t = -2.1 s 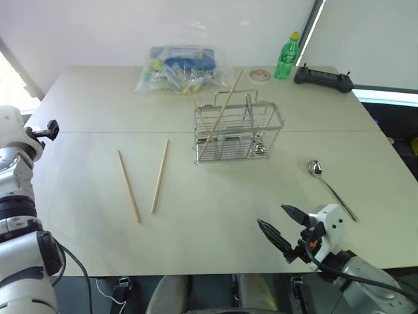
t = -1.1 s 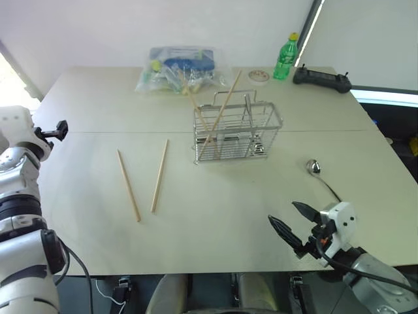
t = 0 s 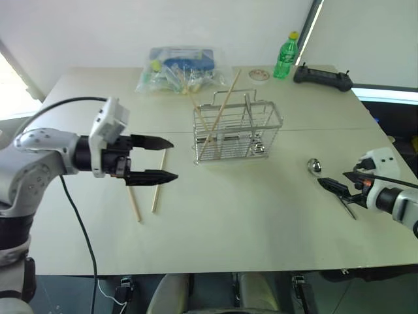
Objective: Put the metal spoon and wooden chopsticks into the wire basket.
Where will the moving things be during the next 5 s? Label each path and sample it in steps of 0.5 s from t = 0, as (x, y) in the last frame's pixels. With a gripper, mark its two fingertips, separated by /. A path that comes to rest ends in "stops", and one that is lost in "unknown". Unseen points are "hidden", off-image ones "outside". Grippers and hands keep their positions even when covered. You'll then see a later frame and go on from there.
metal spoon: (330, 188) (328, 186) (327, 185) (326, 185) (321, 162) (310, 105) (285, 57) (260, 95) (245, 123) stops
left gripper: (174, 146)/(178, 176) (184, 148)/(187, 181) (185, 148)/(189, 181) (186, 148)/(189, 181) (185, 142)/(189, 175) (183, 127)/(190, 159) (182, 112)/(191, 143) (182, 107)/(192, 138) (174, 96)/(187, 124) (131, 87)/(153, 106) (120, 121)/(140, 131)
right gripper: (317, 179)/(342, 173) (312, 179)/(335, 171) (309, 179)/(329, 171) (312, 181)/(323, 176) (313, 160)/(317, 157) (305, 105)/(309, 103) (282, 53)/(286, 50) (262, 83)/(270, 81) (275, 98)/(299, 91) (283, 175)/(295, 145) (274, 179)/(289, 152)

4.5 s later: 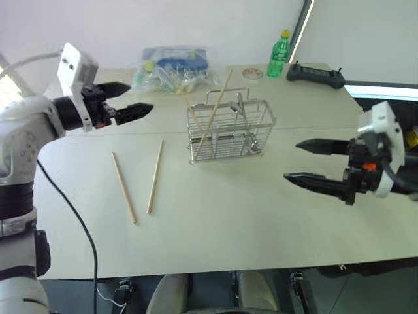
metal spoon: (245, 123) (248, 123) (251, 124) (251, 124) (251, 124) (251, 124) (254, 125) (258, 126) stops
wooden chopstick: (124, 188) (124, 187) (125, 187) (125, 187) (125, 187) (125, 187) (128, 186) (134, 179) (148, 127) (172, 30) (219, 60)
wooden chopstick: (156, 177) (158, 176) (159, 175) (159, 175) (159, 175) (159, 175) (162, 174) (167, 174) (175, 173) (187, 172) (187, 172)
left gripper: (131, 87)/(153, 106) (120, 121)/(140, 131) (108, 156)/(127, 156) (97, 150)/(115, 150) (100, 159)/(118, 160) (97, 157)/(114, 158) (105, 157)/(115, 158) (114, 149)/(118, 149) (125, 120)/(129, 122) outside outside
right gripper: (283, 175)/(295, 145) (274, 179)/(289, 152) (265, 183)/(283, 160) (265, 181)/(285, 159) (264, 180)/(283, 158) (265, 178)/(285, 156) (265, 184)/(284, 163) (265, 189)/(284, 168) (266, 187)/(284, 166) (265, 183)/(286, 165) (268, 180)/(292, 164)

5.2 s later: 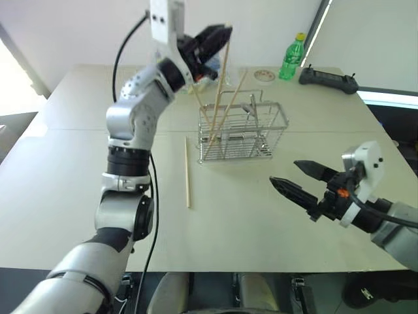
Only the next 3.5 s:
wooden chopstick: (219, 86) (223, 114) (220, 114) (220, 114) (224, 115) stops
wooden chopstick: (187, 172) (187, 172) (185, 173) (184, 172) (175, 172) (180, 153) (197, 102) (214, 51)
left gripper: (228, 26)/(232, 28) (182, 0)/(213, 0) (167, 79)/(188, 85) (167, 128)/(184, 132) (176, 140)/(185, 142) (185, 117)/(189, 118) (199, 59)/(203, 59) (214, 0)/(217, 0)
right gripper: (269, 177)/(293, 162) (270, 171)/(293, 156) (262, 175)/(285, 160) (259, 176)/(281, 163) (259, 174)/(283, 162) (261, 173)/(285, 161) (264, 173)/(288, 161) (267, 173)/(291, 161)

